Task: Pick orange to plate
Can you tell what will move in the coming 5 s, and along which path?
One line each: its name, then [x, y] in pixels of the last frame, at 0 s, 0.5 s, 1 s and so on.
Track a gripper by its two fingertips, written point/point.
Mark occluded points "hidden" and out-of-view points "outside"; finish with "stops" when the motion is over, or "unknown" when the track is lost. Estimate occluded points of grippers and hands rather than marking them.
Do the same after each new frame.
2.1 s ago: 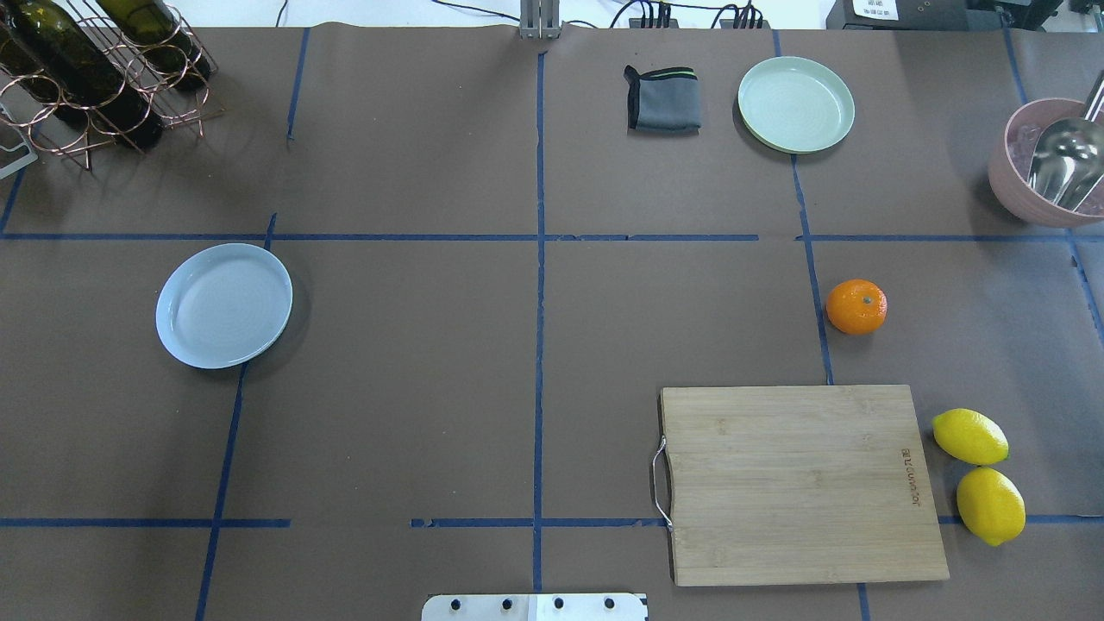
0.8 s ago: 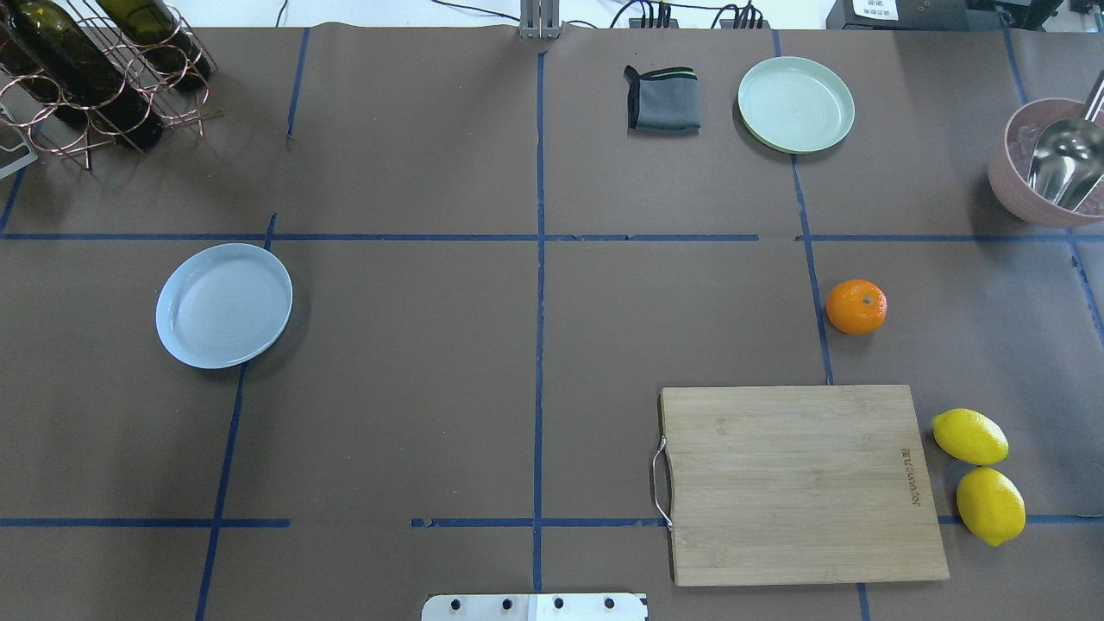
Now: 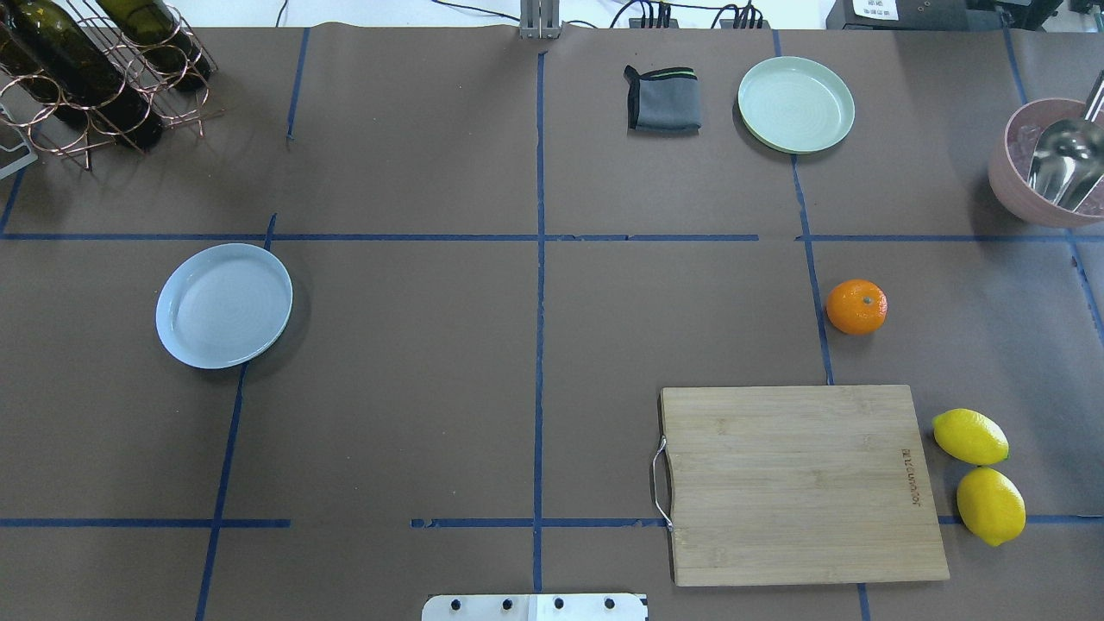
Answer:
light blue plate: [224, 305] [224, 305] [224, 305] [224, 305] [224, 305] [225, 306] [244, 316] [332, 301] [454, 274] [522, 284] [543, 297]
robot's left gripper: outside [55, 225]/[109, 241] [114, 274]/[167, 283] [128, 292]/[176, 299] [152, 293]/[184, 298] [162, 294]/[188, 299] [181, 297]/[182, 297] [246, 278]/[248, 278] [387, 253]/[389, 253] [473, 284]/[474, 284] [479, 296]/[482, 296]

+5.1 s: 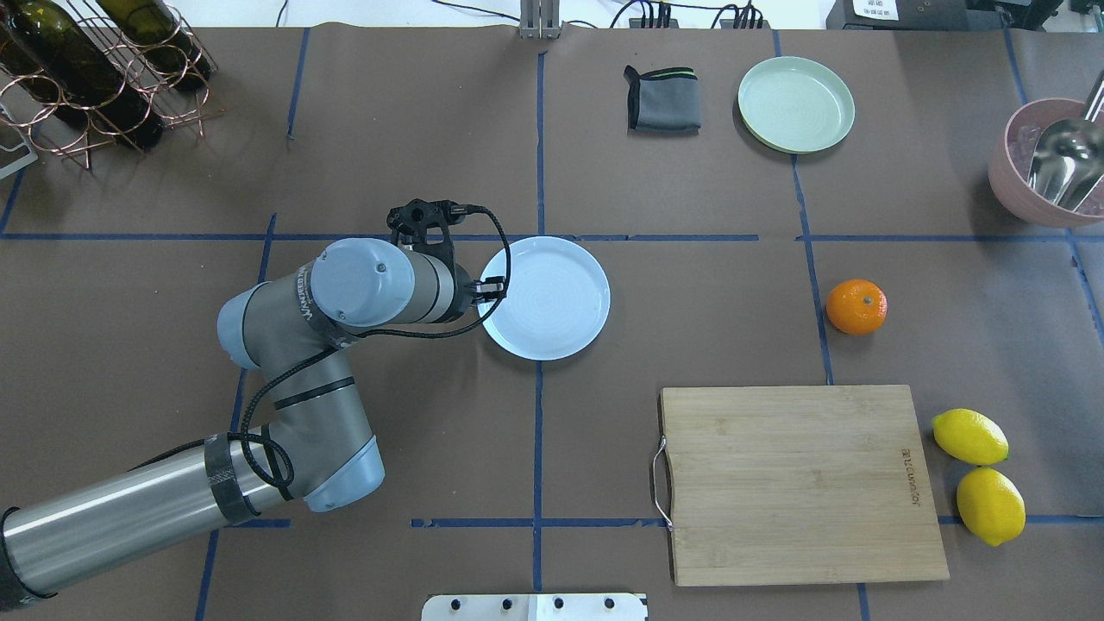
robot's left gripper: [478, 297]/[484, 297] [424, 272]/[470, 272] [224, 182]/[289, 203] outside outside outside stops
robot's right gripper: outside outside outside outside outside [969, 228]/[1029, 205] [857, 271]/[918, 253] [831, 282]/[889, 265] [821, 291]/[878, 273] [824, 302]/[881, 284] [825, 308]/[880, 291]

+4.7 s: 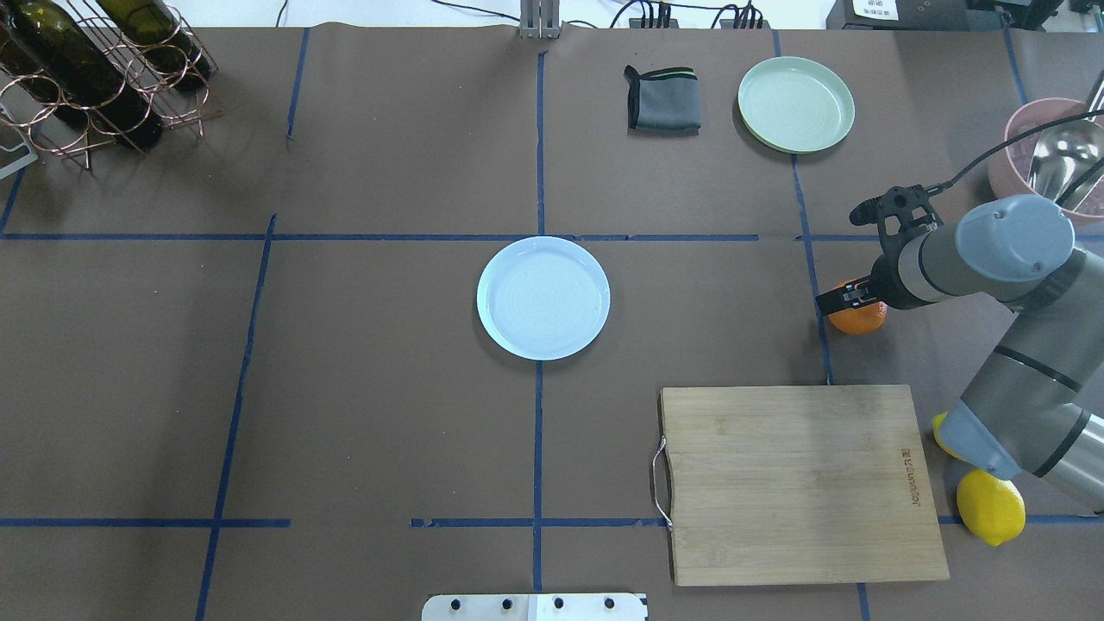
orange: [856, 307] [857, 307] [778, 295] [691, 282] [618, 278] [553, 290] [539, 293] stops
robot's right gripper: [825, 305]/[881, 287] [825, 309]/[879, 292] [801, 301]/[849, 285] [664, 278]/[717, 268] [536, 268]/[589, 264] [515, 287]/[566, 284] [516, 288]/[569, 284] [508, 263]/[573, 258] [588, 203]/[656, 189] [798, 131]/[861, 102] [1049, 170]/outside

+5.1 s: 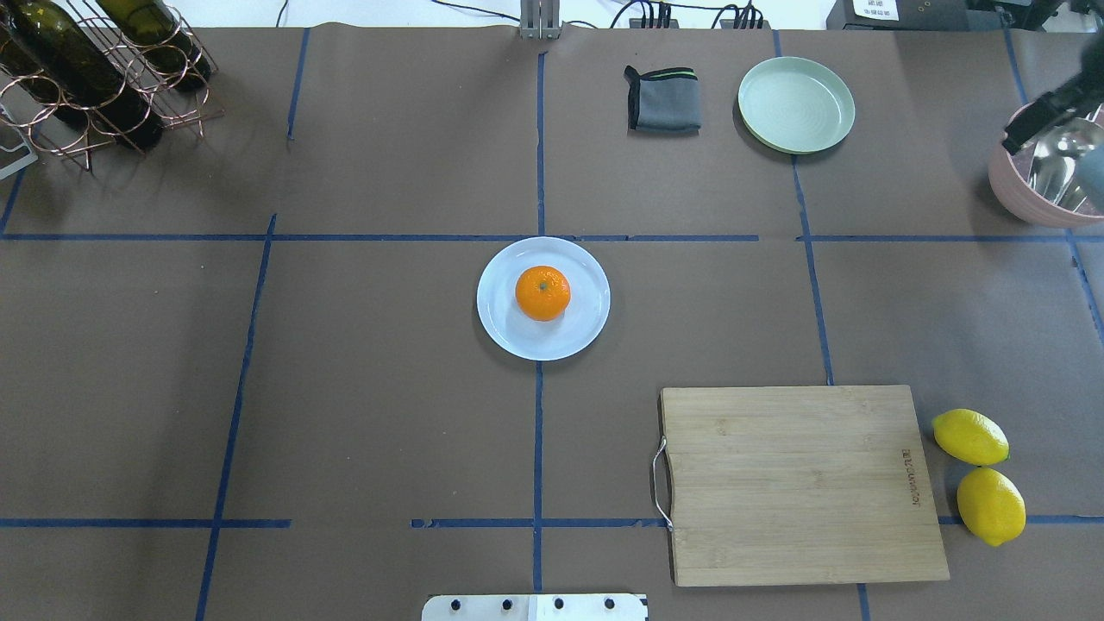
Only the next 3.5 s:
robot's right gripper: [1084, 193]/outside outside outside outside stops

